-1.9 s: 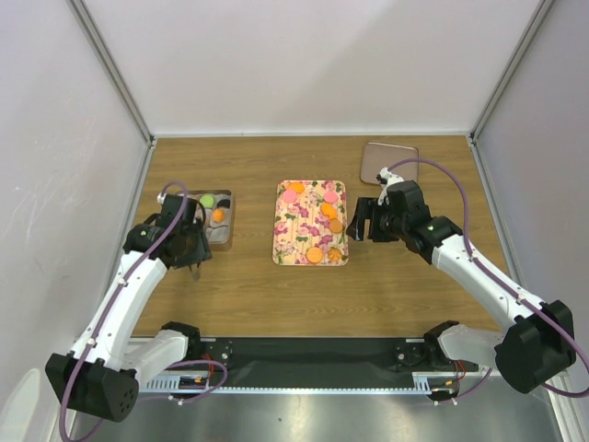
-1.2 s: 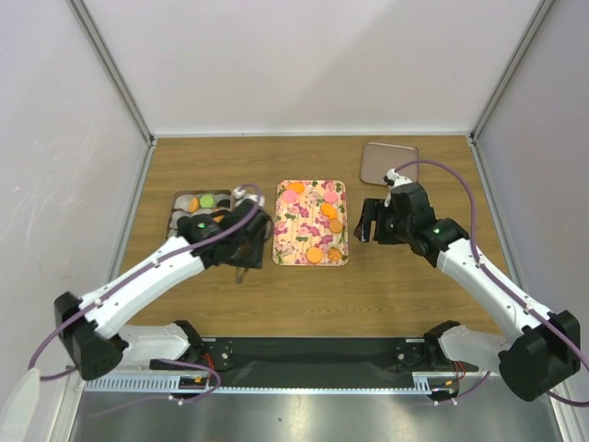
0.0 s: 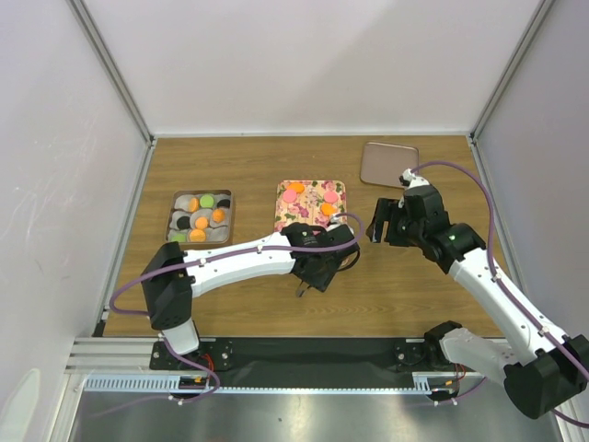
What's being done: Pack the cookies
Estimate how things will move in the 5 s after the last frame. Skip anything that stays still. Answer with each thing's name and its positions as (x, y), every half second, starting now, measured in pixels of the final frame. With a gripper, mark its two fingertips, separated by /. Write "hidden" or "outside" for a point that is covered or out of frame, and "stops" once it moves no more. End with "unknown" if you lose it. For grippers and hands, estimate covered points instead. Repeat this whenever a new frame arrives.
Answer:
metal tongs: (319, 263) (319, 266) (318, 274) (317, 275) (315, 270) (308, 249) (279, 239) (238, 234) (213, 244) (213, 251) (212, 256)
orange swirl cookie: hidden hidden hidden hidden hidden (327, 213) (293, 208) (246, 205) (219, 214) hidden hidden
robot's left gripper: (306, 276)/(320, 285) (307, 277)/(320, 285) (304, 282)/(317, 290) (301, 284)/(313, 292) (301, 284)/(312, 291) (298, 271)/(308, 276) (291, 257)/(301, 261) (232, 246)/(244, 246) (205, 260)/(218, 258) (205, 267)/(217, 265) (206, 269)/(219, 266)
robot's right gripper: (368, 231)/(393, 233) (369, 230)/(394, 233) (369, 230)/(394, 233) (369, 230)/(393, 233) (368, 231)/(392, 233) (367, 231)/(392, 233) (366, 230)/(391, 233) (359, 229)/(383, 231) (353, 230)/(376, 231) stops

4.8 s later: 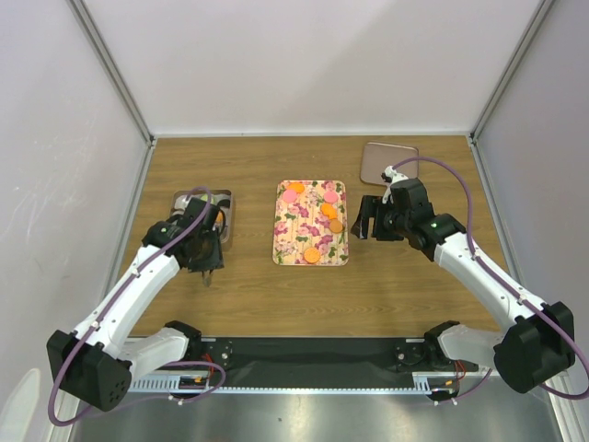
metal tongs: (213, 255) (212, 258) (242, 250) (281, 240) (327, 229) (382, 243) (396, 253) (400, 255) stops
robot's left gripper: (206, 268)/(219, 266) (205, 270)/(219, 268) (205, 270)/(219, 268) (225, 245)/(239, 245) (323, 242)/(336, 247) (381, 257)/(393, 264) (382, 261)/(399, 271) (385, 256)/(408, 269) (373, 229)/(400, 241) (315, 228)/(342, 236) (271, 233)/(299, 243)
robot's right gripper: (352, 230)/(375, 231) (352, 230)/(375, 231) (353, 230)/(375, 231) (358, 218)/(382, 220) (408, 174)/(434, 184) (420, 179)/(445, 192) (420, 183)/(446, 196) (421, 182)/(447, 196) (427, 164)/(452, 179) (425, 144)/(445, 159) (414, 158)/(428, 167)

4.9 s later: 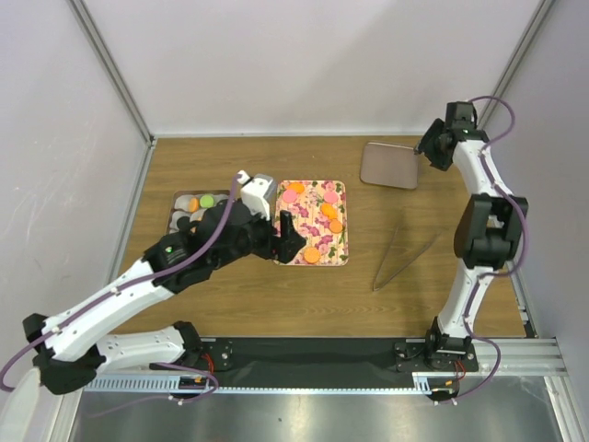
brown square tin lid: (389, 165) (389, 165) (389, 165) (389, 165) (391, 161) (383, 146) (360, 134) (306, 175) (294, 184) (282, 195) (264, 204)
robot's left gripper: (277, 230)/(304, 240) (265, 236)/(292, 248) (263, 237)/(290, 249) (266, 239)/(293, 250) (266, 236)/(294, 246) (267, 225)/(294, 230) (264, 191)/(290, 187) (264, 180)/(287, 175) (272, 186)/(281, 184) (267, 196)/(269, 195) (250, 209)/(252, 206)
robot's right gripper: (417, 153)/(432, 164) (409, 169)/(421, 175) (412, 168)/(424, 174) (416, 174)/(424, 178) (418, 177)/(418, 177) (415, 175)/(415, 175) (386, 151)/(386, 151) (344, 190)/(344, 190) (331, 196)/(331, 196) (312, 203)/(338, 199) (271, 254)/(295, 226)

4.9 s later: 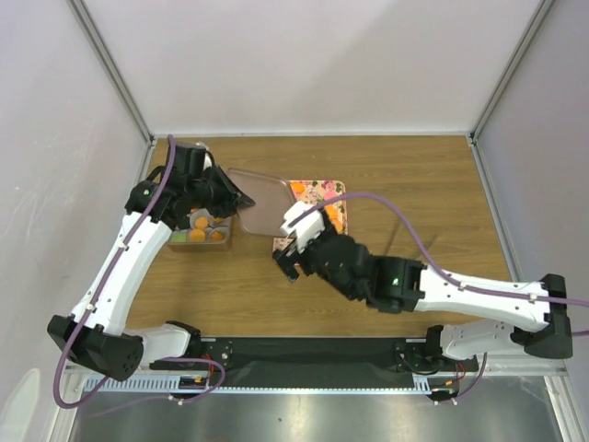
brown square tin lid: (263, 203) (267, 213) (271, 215) (271, 213) (274, 194) (270, 168) (222, 184) (199, 188) (195, 197) (192, 204) (192, 205)
robot's left gripper: (250, 205)/(252, 203) (250, 216)/(252, 214) (252, 216)/(254, 214) (248, 220)/(262, 203) (218, 194)/(238, 168) (149, 185)/(173, 158) (146, 204)/(166, 180) (138, 203)/(158, 179) (138, 207)/(158, 182) (141, 208)/(161, 184) (145, 210)/(165, 186)
robot's right gripper: (276, 249)/(302, 224) (260, 250)/(275, 225) (263, 229)/(270, 217) (264, 225)/(265, 222) (268, 226)/(270, 223) (274, 153)/(277, 152) (232, 170)/(233, 171) (213, 174)/(213, 175) (207, 185)/(208, 187) (204, 190)/(204, 191) (205, 191)/(206, 193)

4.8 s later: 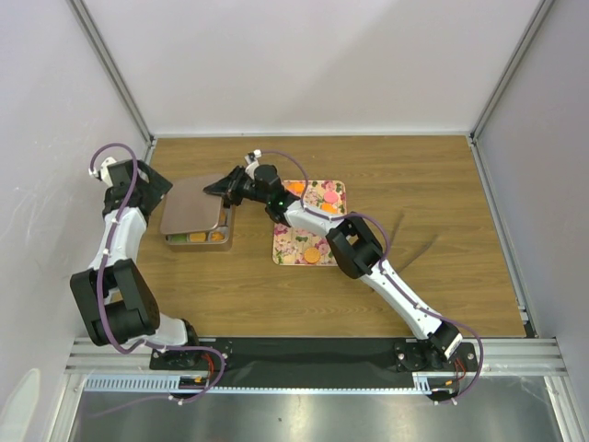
brown square tin lid: (192, 204) (192, 206) (193, 210) (194, 213) (197, 214) (201, 215) stops
robot's left gripper: (144, 210)/(164, 186) (147, 211)/(167, 188) (148, 212)/(168, 189) (149, 213)/(169, 190) (150, 214)/(170, 192) (156, 216)/(176, 194) (159, 218)/(179, 196) (164, 219)/(185, 198) (166, 220)/(188, 200) stops
robot's right gripper: (205, 191)/(206, 193) (205, 192)/(206, 194) (205, 197)/(206, 199) (209, 202)/(210, 204) (218, 203)/(219, 206) (226, 203)/(228, 207) (234, 202)/(236, 206) (242, 203)/(244, 208) (232, 209)/(240, 216) (229, 214)/(238, 220) (230, 216)/(239, 221)

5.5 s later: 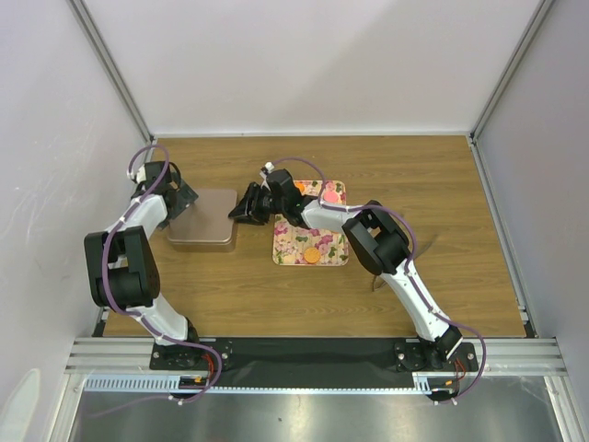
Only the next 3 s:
robot's left gripper: (169, 222)/(191, 202) (170, 222)/(190, 201) (170, 222)/(188, 200) (169, 223)/(186, 200) (165, 223)/(185, 202) (157, 197)/(182, 176) (197, 194)/(231, 191)
robot's right gripper: (230, 217)/(238, 221) (230, 218)/(239, 221) (226, 224)/(238, 225) (224, 229)/(236, 228) (236, 224)/(252, 225) (243, 190)/(261, 192) (312, 177)/(340, 179)

